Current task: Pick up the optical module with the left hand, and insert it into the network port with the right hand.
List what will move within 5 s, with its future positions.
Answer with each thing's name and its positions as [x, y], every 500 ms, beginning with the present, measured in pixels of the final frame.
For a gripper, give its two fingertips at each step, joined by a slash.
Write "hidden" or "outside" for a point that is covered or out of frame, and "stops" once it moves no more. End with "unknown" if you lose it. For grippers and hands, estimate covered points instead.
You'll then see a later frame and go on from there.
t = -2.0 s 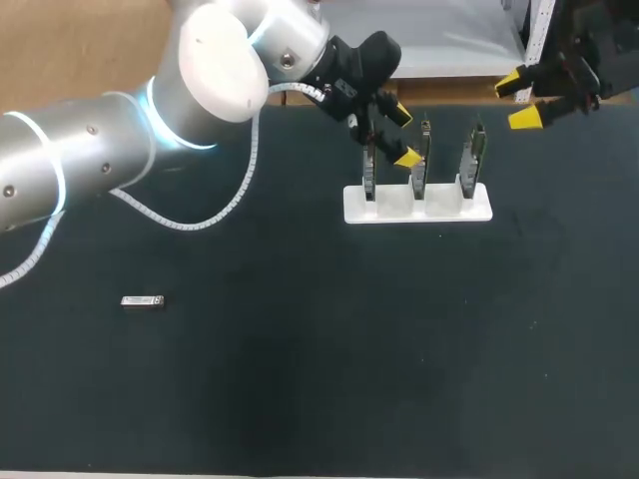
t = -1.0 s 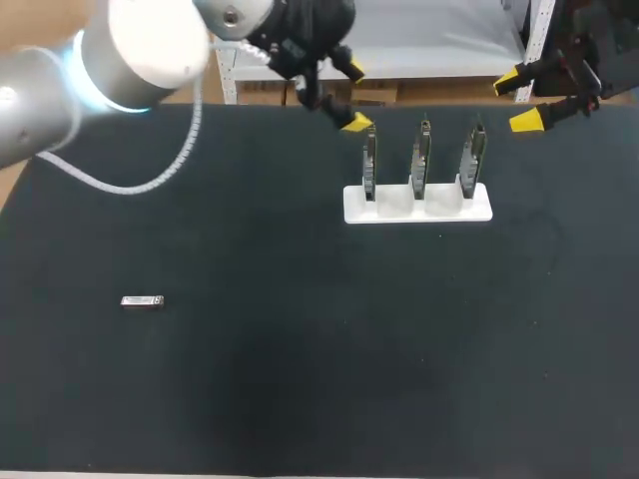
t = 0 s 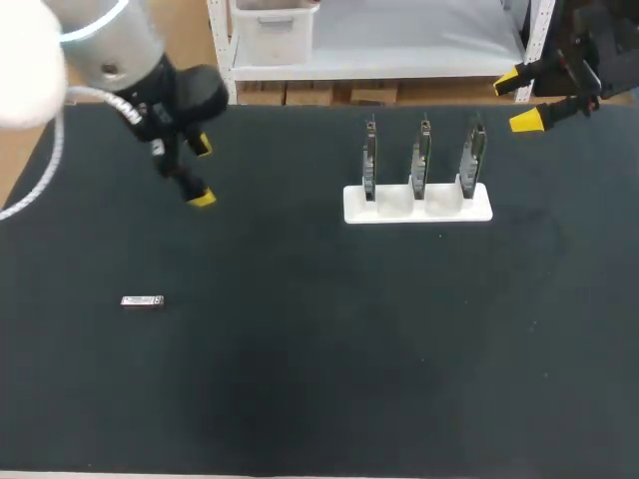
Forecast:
small silver optical module: [143, 301] [143, 301] [143, 301] [143, 301] [143, 301] [143, 301] [143, 301] [159, 280] [183, 244] [220, 177] [260, 130]
robot's left gripper: [204, 154]/[207, 199] [163, 200]/[163, 244] [142, 248]/[142, 293] [132, 271]/[130, 319] [126, 284]/[121, 332] [137, 284]/[132, 331] [136, 292]/[132, 325] [138, 301]/[137, 307] [172, 245]/[171, 252] [212, 180]/[212, 187] [248, 133]/[249, 140]

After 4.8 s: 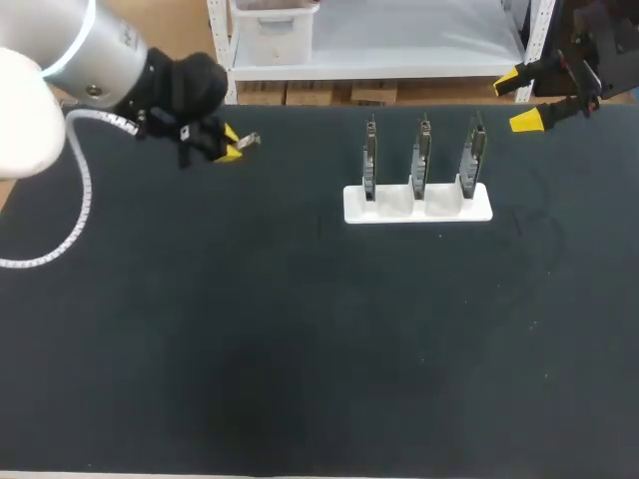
small silver optical module: [245, 143] [283, 110] [324, 79] [372, 57] [410, 56] [448, 55] [469, 62] [486, 71] [495, 79] [497, 85] [493, 87]
robot's left gripper: [233, 148]/[233, 155] [273, 118]/[274, 125] [314, 85]/[314, 92] [368, 64]/[369, 71] [411, 63]/[411, 70] [444, 66]/[444, 73] [469, 74]/[469, 80] [485, 89]/[486, 94] [493, 95]/[494, 101] [492, 100]/[494, 105] [488, 101]/[490, 106]

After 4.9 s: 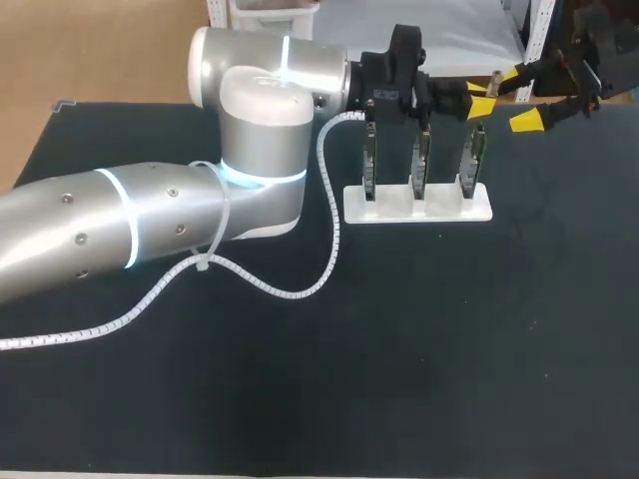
small silver optical module: [493, 87] [492, 90] [493, 91] [493, 91] [493, 91] [493, 91] [492, 91] [489, 90] [487, 91] [480, 91] [476, 91]
robot's left gripper: [489, 101]/[490, 106] [488, 104]/[489, 109] [488, 105]/[490, 110] [488, 105]/[490, 110] [488, 105]/[490, 110] [488, 105]/[490, 110] [488, 105]/[490, 110] [487, 104]/[489, 109] [485, 98]/[493, 117] [474, 95]/[488, 131] [466, 104]/[475, 147]
robot's right gripper: [511, 126]/[496, 93] [511, 126]/[496, 93] [511, 126]/[496, 93] [511, 120]/[497, 87] [508, 101]/[495, 67] [504, 100]/[489, 67] [497, 93]/[487, 71] [493, 84]/[490, 80] [491, 83]/[489, 78] [485, 81]/[483, 76] [481, 79]/[479, 74]

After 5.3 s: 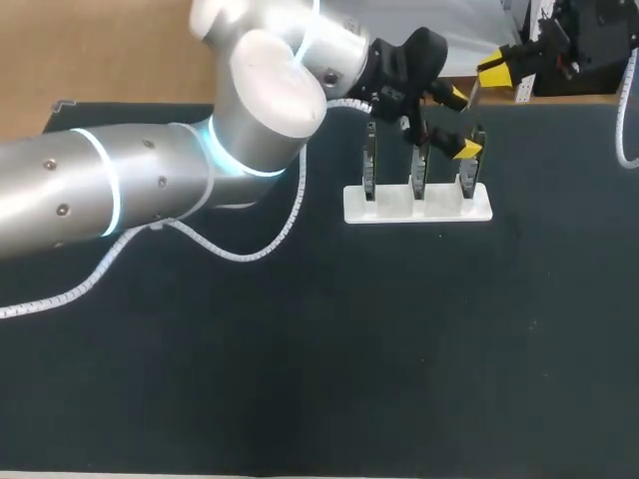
small silver optical module: [475, 91] [478, 91] [479, 92] [478, 94] [479, 97] [482, 103] [482, 104] stops
robot's left gripper: [465, 109]/[475, 151] [460, 112]/[472, 151] [456, 115]/[467, 154] stops
robot's right gripper: [480, 80]/[478, 75] [483, 81]/[482, 76] [483, 81]/[481, 76] [483, 82]/[481, 77] [483, 85]/[482, 80] [485, 91]/[482, 86] [485, 92]/[483, 87] [485, 94]/[483, 89] stops

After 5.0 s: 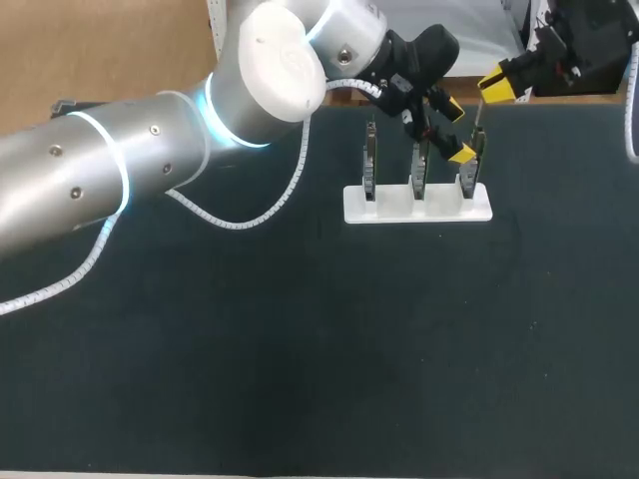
robot's right gripper: [483, 97]/[481, 92] [483, 94]/[481, 89] [484, 97]/[481, 92] [484, 100]/[482, 95] [485, 97]/[482, 92] [486, 98]/[483, 93] [485, 101]/[482, 96] [484, 105]/[482, 100] [483, 109]/[481, 104] [486, 111]/[476, 86] [486, 95]/[479, 77]

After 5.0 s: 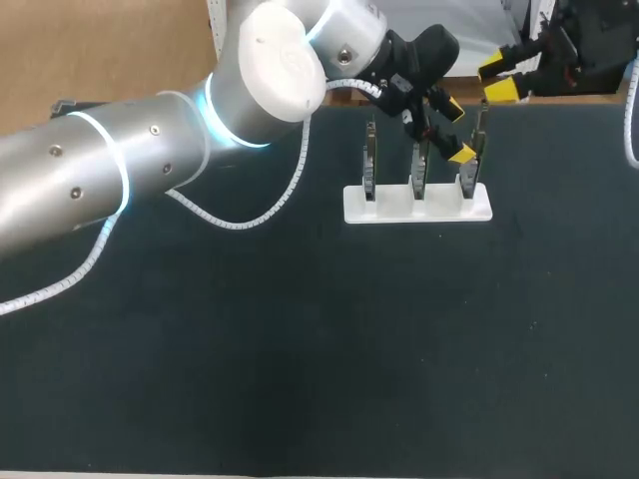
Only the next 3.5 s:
small silver optical module: [481, 118] [481, 119] [480, 125] [478, 131] [477, 136] stops
robot's right gripper: [486, 95]/[479, 77] [481, 93]/[481, 93] [481, 100]/[481, 100] [479, 112]/[479, 111] [479, 118]/[479, 118] [480, 121]/[480, 120] [480, 120]/[480, 120] [483, 113]/[483, 113]

